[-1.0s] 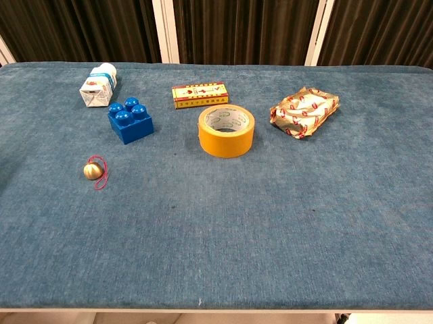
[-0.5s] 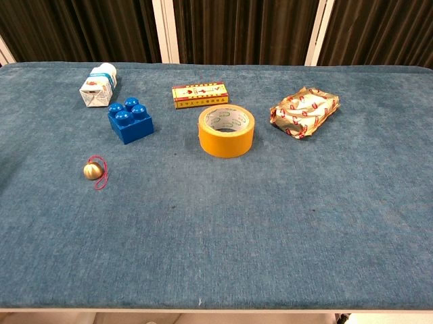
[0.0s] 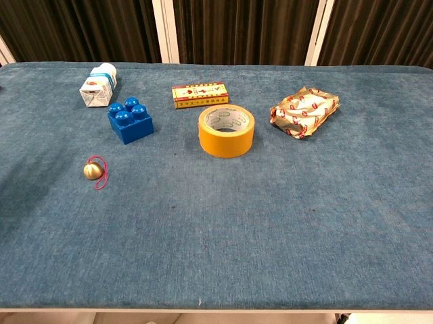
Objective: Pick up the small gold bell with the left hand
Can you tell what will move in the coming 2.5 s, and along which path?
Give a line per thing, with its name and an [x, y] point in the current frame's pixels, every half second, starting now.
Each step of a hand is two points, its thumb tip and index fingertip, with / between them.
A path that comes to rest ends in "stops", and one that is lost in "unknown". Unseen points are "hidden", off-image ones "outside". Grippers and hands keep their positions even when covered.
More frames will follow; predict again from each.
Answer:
small gold bell with red cord: [94, 171] [94, 171] [94, 171] [93, 171] [91, 174] [88, 154]
left hand: outside [52, 188]/[85, 136] [70, 192]/[93, 160] [87, 188]/[103, 167] [88, 185]/[99, 169] [85, 164]/[95, 148]

